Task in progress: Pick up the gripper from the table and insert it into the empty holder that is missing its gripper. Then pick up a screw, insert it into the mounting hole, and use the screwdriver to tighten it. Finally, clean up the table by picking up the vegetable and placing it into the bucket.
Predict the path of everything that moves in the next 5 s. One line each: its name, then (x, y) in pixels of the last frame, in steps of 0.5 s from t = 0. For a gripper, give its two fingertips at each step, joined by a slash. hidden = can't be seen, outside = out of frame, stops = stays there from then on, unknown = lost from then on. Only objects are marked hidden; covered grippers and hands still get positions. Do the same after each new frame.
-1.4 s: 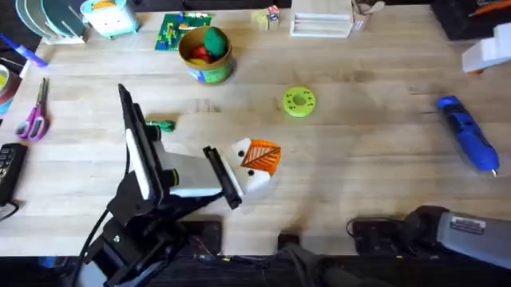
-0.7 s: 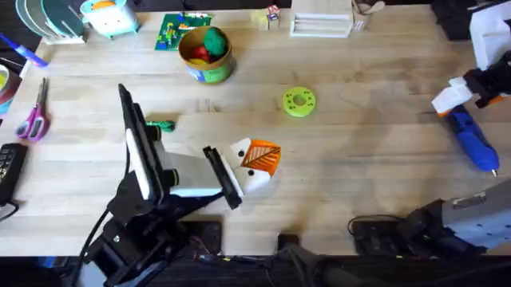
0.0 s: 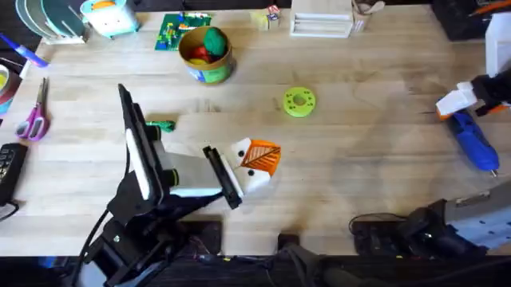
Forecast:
blue electric screwdriver: (469, 134) (467, 127) (466, 121) (480, 103) (491, 64) (386, 36) (267, 49) (241, 61) (241, 67) (239, 71) (236, 73)
right gripper: (442, 120)/(489, 112) (444, 113)/(484, 108) (445, 106)/(478, 103) (446, 102)/(474, 100) outside (398, 6)/(399, 0) (253, 39)/(264, 12) (220, 62)/(229, 30) (219, 70)/(227, 39) (218, 74)/(224, 43) (216, 77)/(221, 46)

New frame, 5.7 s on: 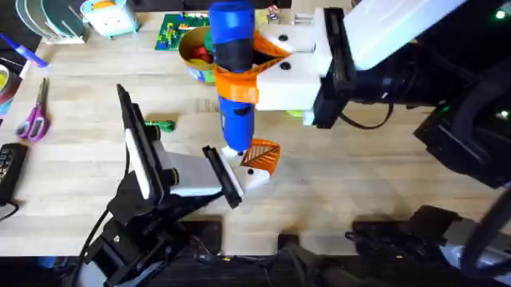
blue electric screwdriver: (236, 75) (236, 77) (244, 33) (315, 21) hidden (346, 71) stops
left gripper: (279, 145)/(279, 148) (279, 146)/(280, 149) (279, 145)/(280, 148) (279, 145)/(280, 148) (279, 145)/(280, 148) (279, 145)/(280, 148) (237, 138)/(252, 144) (166, 127)/(205, 136) (96, 115)/(158, 128) (77, 128)/(148, 157) (86, 129)/(169, 141)
right gripper: (215, 79)/(220, 47) (216, 80)/(222, 49) (227, 26)/(240, 0) (297, 16)/(305, 0) (331, 67)/(345, 46) (324, 78)/(350, 41) (318, 76)/(352, 32) (312, 64)/(352, 21) (306, 52)/(351, 10) stops

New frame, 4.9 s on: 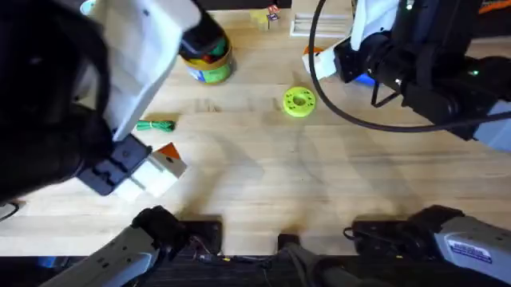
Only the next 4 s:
green toy vegetable bundle: (156, 125) (156, 125) (156, 125) (156, 125) (156, 125) (155, 125) (153, 106) (167, 32) (187, 30)
left gripper: (86, 132)/(172, 143) (87, 121)/(157, 132) (122, 126)/(164, 111) (145, 132)/(164, 102) (149, 140)/(159, 112) (154, 134)/(158, 117) (150, 111)/(156, 103) (161, 33)/(173, 27) (178, 30)/(192, 23)

